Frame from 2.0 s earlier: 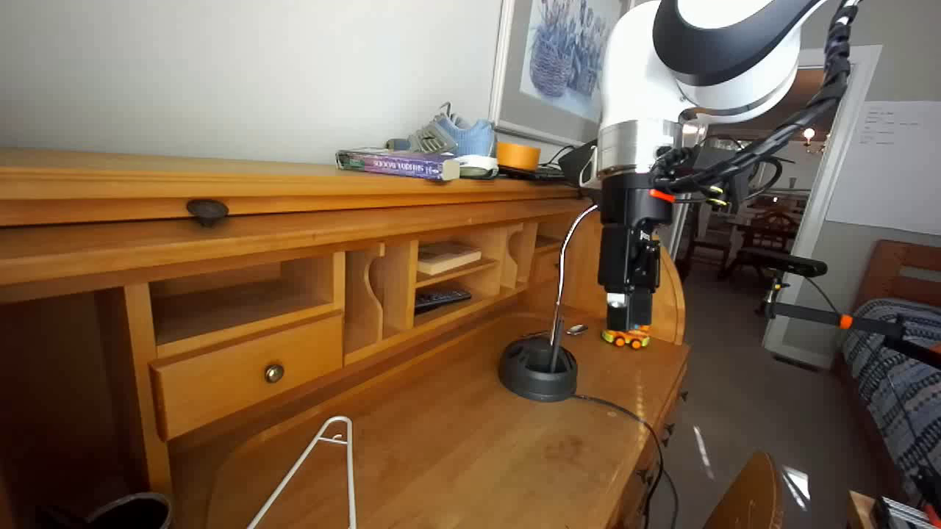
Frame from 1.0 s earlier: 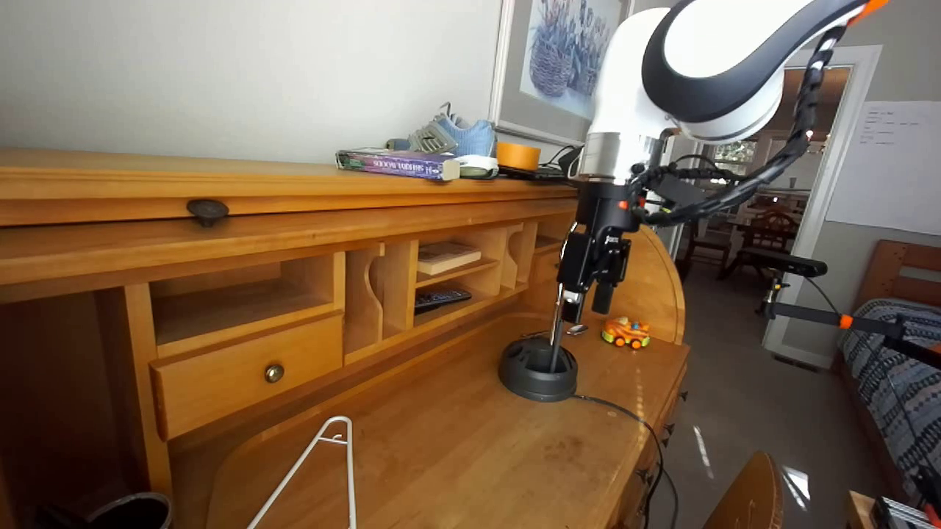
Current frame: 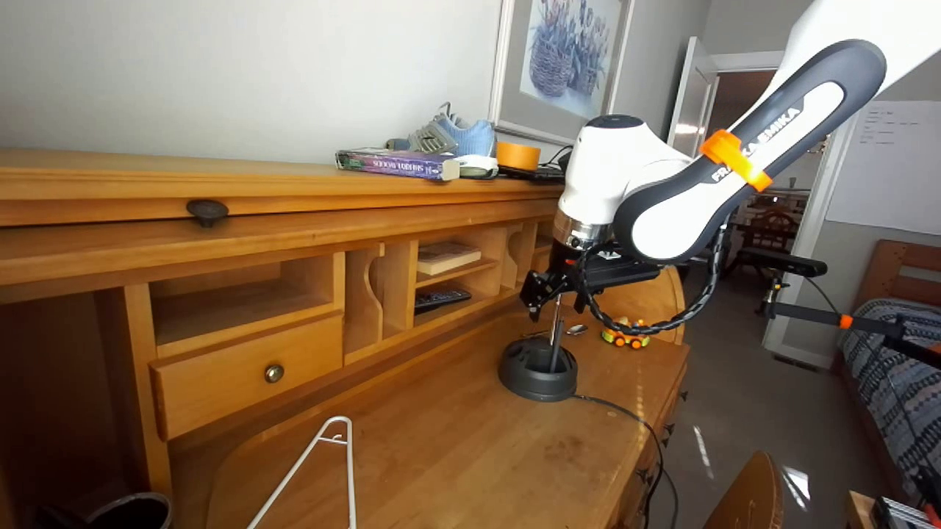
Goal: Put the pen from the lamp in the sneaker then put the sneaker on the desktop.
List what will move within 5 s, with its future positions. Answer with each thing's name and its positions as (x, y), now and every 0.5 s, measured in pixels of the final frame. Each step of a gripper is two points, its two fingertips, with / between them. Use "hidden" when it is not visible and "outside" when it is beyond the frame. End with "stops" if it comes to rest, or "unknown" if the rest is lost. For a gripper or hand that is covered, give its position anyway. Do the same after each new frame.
gray-blue pen: (556, 347) (556, 347) (556, 347) (556, 347) (556, 347) (551, 347) (547, 347) (544, 347) (549, 346) (546, 343) (534, 330)
gripper: (576, 310)/(535, 319) (579, 320)/(538, 329) (578, 326)/(539, 337) (571, 325)/(539, 334) (565, 328)/(537, 336) (559, 331)/(541, 336) (555, 332)/(547, 334) (562, 329)/(536, 336) (551, 334)/(546, 335) (549, 334)/(544, 336) (534, 315)/(529, 315)

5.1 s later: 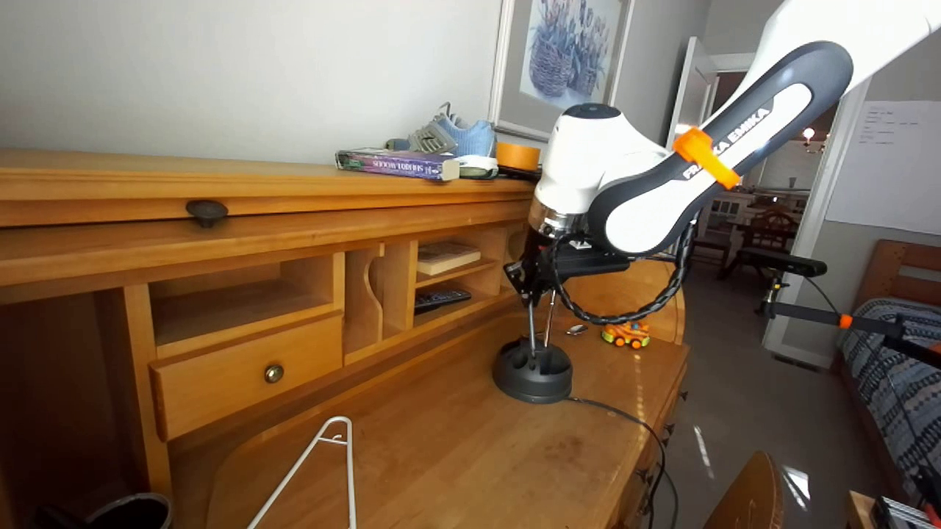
gray-blue pen: (531, 326) (527, 274) (524, 206) (522, 136) (513, 88) (495, 81) (474, 97) (460, 114) (457, 126) hidden hidden
gripper: (532, 304)/(527, 305) (528, 248)/(522, 248) (535, 177)/(530, 176) (533, 107)/(527, 105) (524, 59)/(519, 56) (508, 54)/(503, 51) (484, 73)/(480, 70) (469, 95)/(464, 93) (474, 109)/(454, 101) (493, 106)/(456, 90) (503, 134)/(466, 122)

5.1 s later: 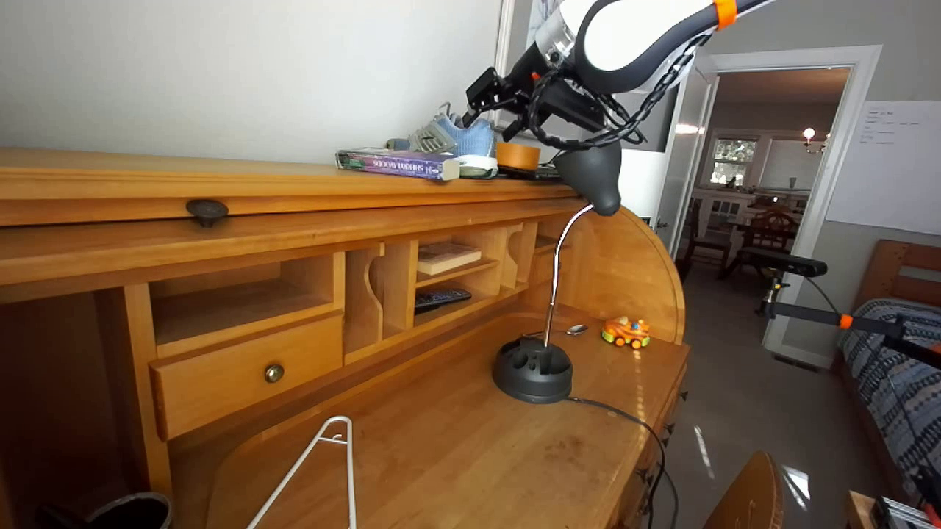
blue and gray sneaker: (447, 147) (447, 147) (447, 147) (446, 148) (441, 143) (442, 140) (454, 144) (465, 148) stops
gripper: (503, 137)/(466, 125) (494, 145)/(459, 136) (493, 148)/(461, 143) (488, 148)/(462, 143) (477, 141)/(452, 134) (497, 132)/(473, 122) (515, 142)/(491, 134) (514, 151)/(490, 143) (520, 149)/(487, 139) (513, 136)/(479, 122) (517, 120)/(482, 99)

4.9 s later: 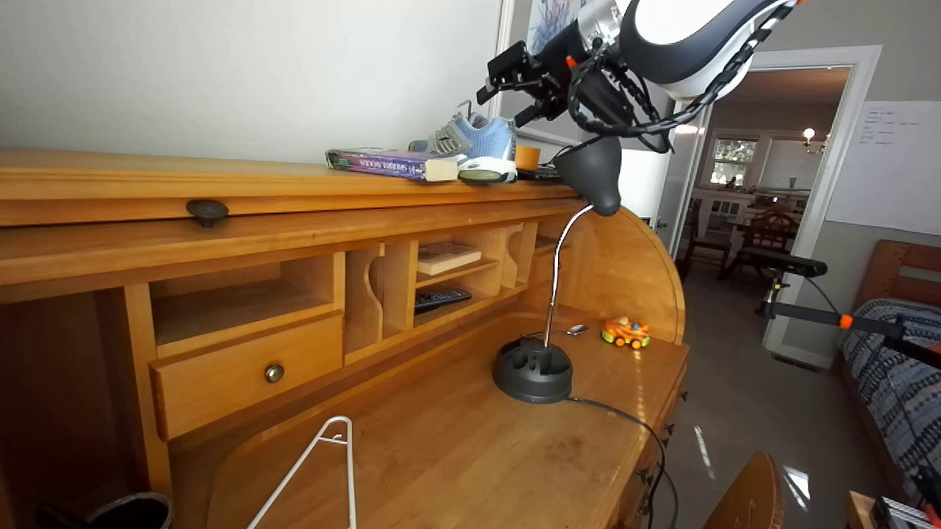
blue and gray sneaker: (468, 150) (468, 150) (468, 150) (468, 150) (467, 150) (467, 150) (473, 150) (493, 152) (528, 162) (557, 186) (570, 244)
gripper: (514, 121)/(479, 101) (530, 120)/(492, 97) (539, 120)/(499, 98) (536, 137)/(496, 117) (519, 152)/(490, 139) (497, 155)/(489, 152) (500, 157)/(494, 154) (521, 159)/(516, 156) (562, 167)/(558, 165) (597, 189)/(593, 187) (608, 241)/(605, 240)

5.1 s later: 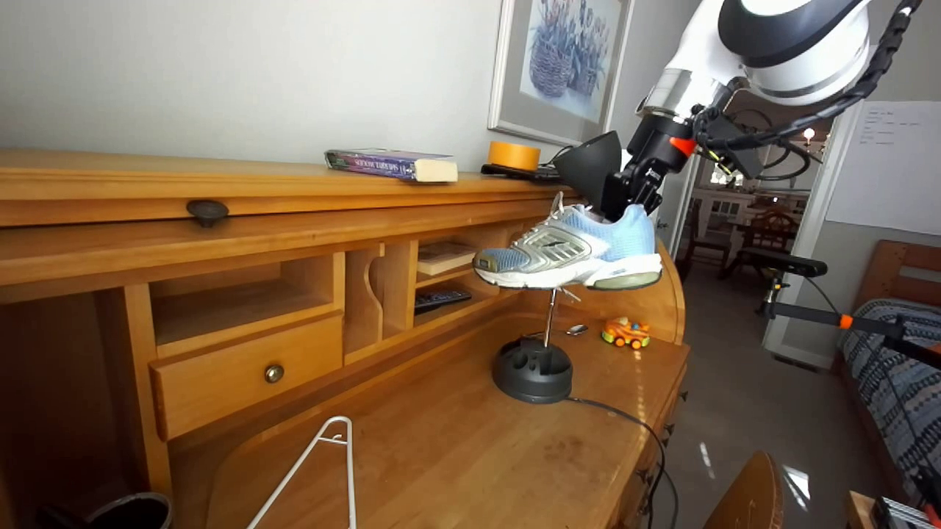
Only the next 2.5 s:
blue and gray sneaker: (572, 251) (546, 328) (530, 363) (514, 395) (505, 416) (502, 427)
gripper: (606, 248)/(602, 247) (577, 318)/(573, 319) (565, 360)/(561, 362) (547, 387)/(542, 389) (540, 406)/(535, 407) (546, 407)/(532, 412)

